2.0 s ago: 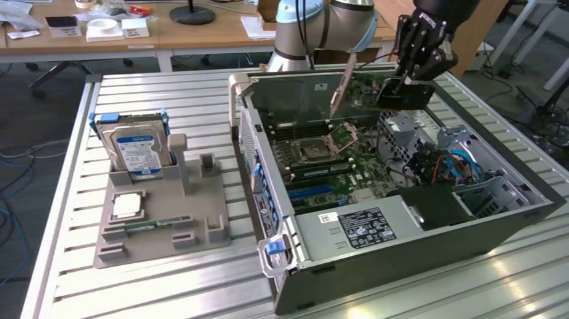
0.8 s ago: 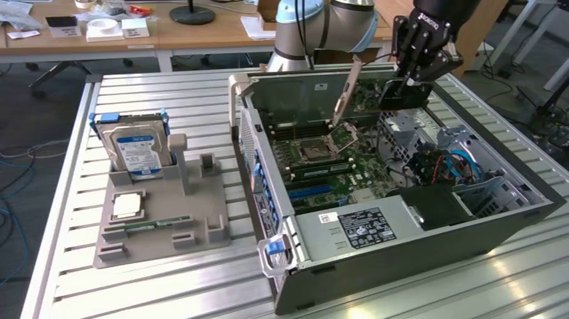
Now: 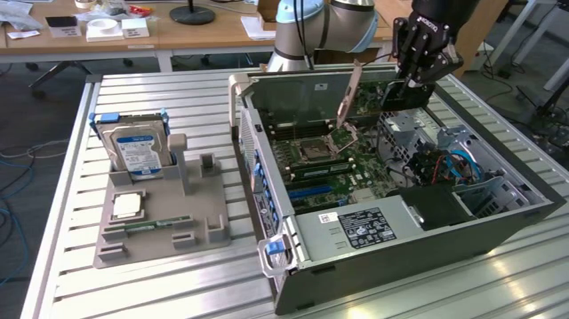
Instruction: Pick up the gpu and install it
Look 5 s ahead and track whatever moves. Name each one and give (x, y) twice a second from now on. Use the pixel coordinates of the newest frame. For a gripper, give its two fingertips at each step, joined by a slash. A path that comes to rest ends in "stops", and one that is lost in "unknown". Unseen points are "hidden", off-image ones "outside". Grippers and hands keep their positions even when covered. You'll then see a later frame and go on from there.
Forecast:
green graphics card: (386, 96) (386, 96) (385, 97) (384, 98) (383, 99) (382, 101) (381, 102) stops
gripper: (397, 88)/(403, 94) (397, 88)/(403, 95) (396, 89)/(402, 96) (396, 90)/(401, 96) (396, 91)/(401, 97) (395, 92)/(400, 99) (394, 94)/(399, 101) (393, 96)/(398, 102) stops

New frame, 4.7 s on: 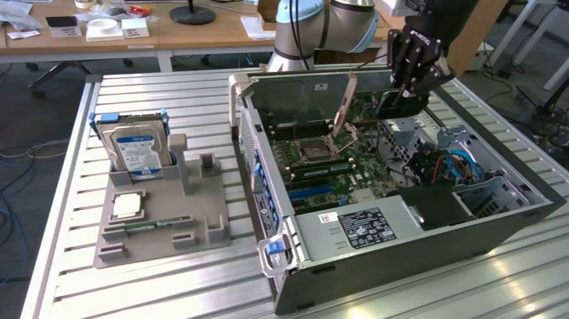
green graphics card: (380, 105) (380, 107) (379, 108) (378, 110) (377, 111) (375, 112) (373, 113) (371, 115) stops
gripper: (392, 97)/(398, 104) (392, 99)/(397, 105) (391, 101)/(396, 107) (390, 103)/(395, 109) (389, 104)/(394, 110) (387, 104)/(392, 111) (384, 105)/(389, 112) (383, 108)/(387, 114) stops

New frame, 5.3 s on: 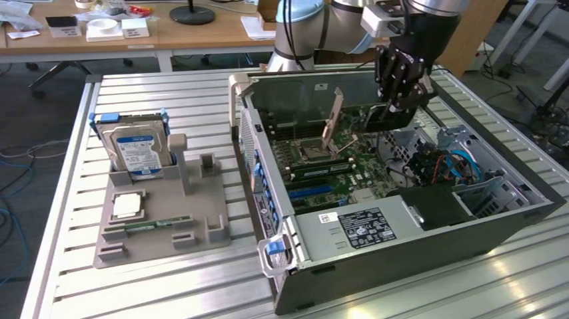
green graphics card: (367, 119) (367, 120) (366, 121) (366, 122) (365, 124) (365, 125) (362, 128) (359, 131) (356, 132) (353, 134) (350, 137)
gripper: (380, 111)/(385, 117) (380, 112)/(385, 119) (380, 112)/(385, 119) (379, 113)/(384, 120) (379, 115)/(384, 122) (377, 117)/(382, 124) (375, 121)/(380, 127) (372, 122)/(377, 129) (369, 123)/(373, 130) (366, 126)/(370, 133) (364, 129)/(368, 136)

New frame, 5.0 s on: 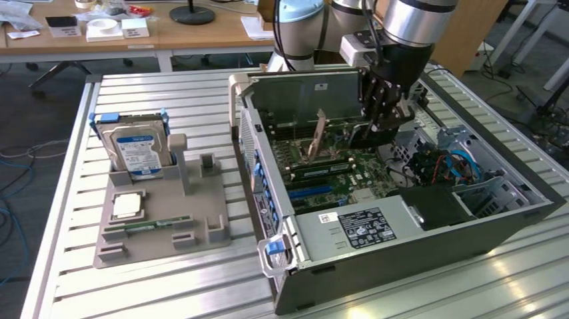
green graphics card: (350, 137) (350, 138) (350, 139) (349, 141) (348, 142) (346, 144) (344, 147) (343, 149) (341, 150) stops
gripper: (364, 129)/(368, 136) (363, 129)/(368, 136) (363, 131)/(367, 138) (362, 132)/(366, 139) (361, 133)/(366, 140) (360, 135)/(364, 142) (358, 138)/(362, 145) (357, 140)/(361, 147) (355, 141)/(359, 148) stops

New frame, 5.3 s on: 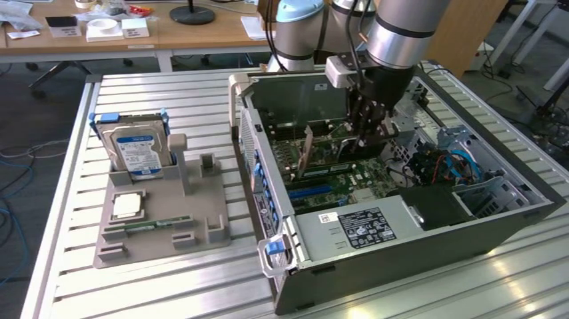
green graphics card: (338, 152) (337, 153) (336, 155) (333, 157) (332, 158) (330, 158) (329, 159) (328, 161) (327, 162) stops
gripper: (352, 143)/(356, 150) (352, 144)/(356, 151) (351, 146)/(355, 153) (348, 148)/(352, 155) (347, 149)/(351, 156) (345, 150)/(349, 157) (345, 151)/(348, 158) (344, 152)/(348, 160) (342, 155)/(346, 162) stops

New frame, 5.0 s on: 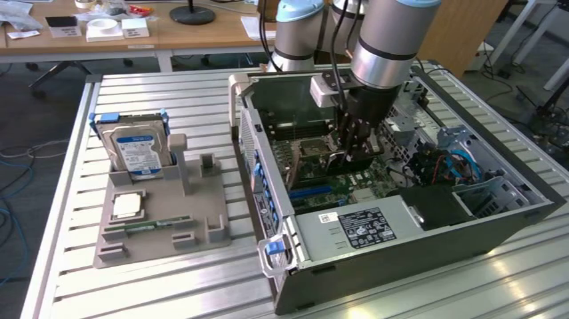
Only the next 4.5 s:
green graphics card: (326, 166) (326, 166) (325, 166) (323, 166) (322, 166) (320, 166) (319, 167) (317, 169) stops
gripper: (341, 156)/(345, 163) (340, 156)/(344, 163) (339, 157)/(342, 164) (338, 157)/(341, 164) (336, 157)/(340, 164) (334, 157)/(337, 165) (332, 158)/(336, 165) (331, 159)/(334, 167) stops

